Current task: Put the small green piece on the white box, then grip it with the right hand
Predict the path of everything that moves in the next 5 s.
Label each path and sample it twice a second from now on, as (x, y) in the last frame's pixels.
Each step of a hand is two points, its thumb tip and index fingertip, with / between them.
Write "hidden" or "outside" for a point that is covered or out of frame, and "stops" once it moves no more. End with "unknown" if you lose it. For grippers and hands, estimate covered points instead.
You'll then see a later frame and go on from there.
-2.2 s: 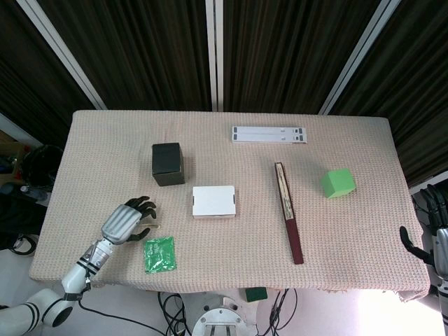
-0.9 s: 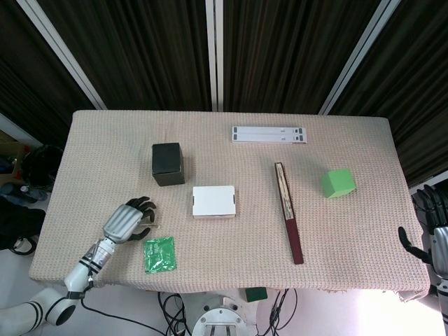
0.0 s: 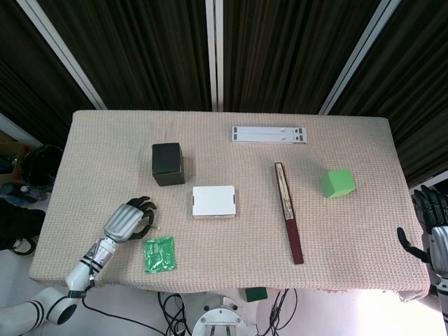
small light green strip: (150, 225) (159, 229) (184, 231) (211, 219) (218, 205) (217, 199) (217, 197) stops
left hand: (150, 226)/(150, 224) (158, 229)/(159, 227) (183, 231)/(184, 228) (210, 219)/(212, 217) (217, 205)/(219, 203) (215, 199)/(217, 196) (215, 197)/(219, 193) (218, 196)/(226, 188) (210, 207)/(222, 190) (153, 219)/(162, 194) (110, 226)/(115, 199)
right hand: (399, 228)/(415, 190) (401, 228)/(418, 190) (401, 228)/(418, 190) (402, 228)/(418, 190) (404, 227)/(420, 189) (405, 227)/(422, 189) (405, 227)/(422, 188) (407, 226)/(426, 188) (405, 226)/(422, 188) (369, 224)/(374, 187) (303, 213)/(293, 185)

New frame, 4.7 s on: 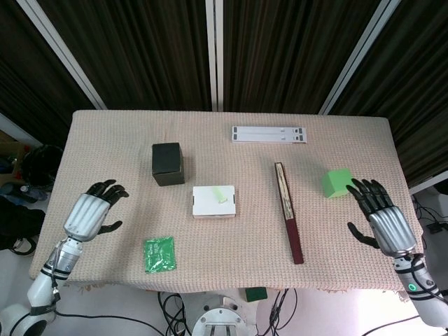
left hand: (122, 223)/(128, 196) (102, 228)/(106, 200) (101, 228)/(104, 200) (102, 228)/(106, 201) (102, 229)/(105, 202) stops
right hand: (349, 223)/(347, 186) (272, 207)/(258, 184) (242, 202)/(232, 190) (234, 204)/(224, 195) (228, 204)/(218, 196) (229, 204)/(219, 196) (232, 205)/(223, 200) (233, 211)/(226, 207) (233, 213)/(227, 210) stops

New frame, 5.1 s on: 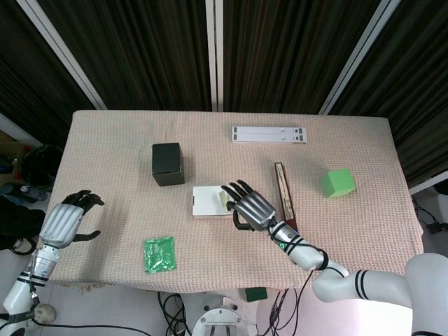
right hand: (235, 211)/(229, 209) (236, 212)/(230, 210) (234, 212)/(228, 212) (232, 212)/(226, 211) (232, 212)/(226, 213) (232, 211)/(225, 212) (233, 209)/(227, 209) (232, 208)/(225, 207) (234, 207)/(227, 207) (234, 208)/(225, 207) (275, 208)/(260, 183)

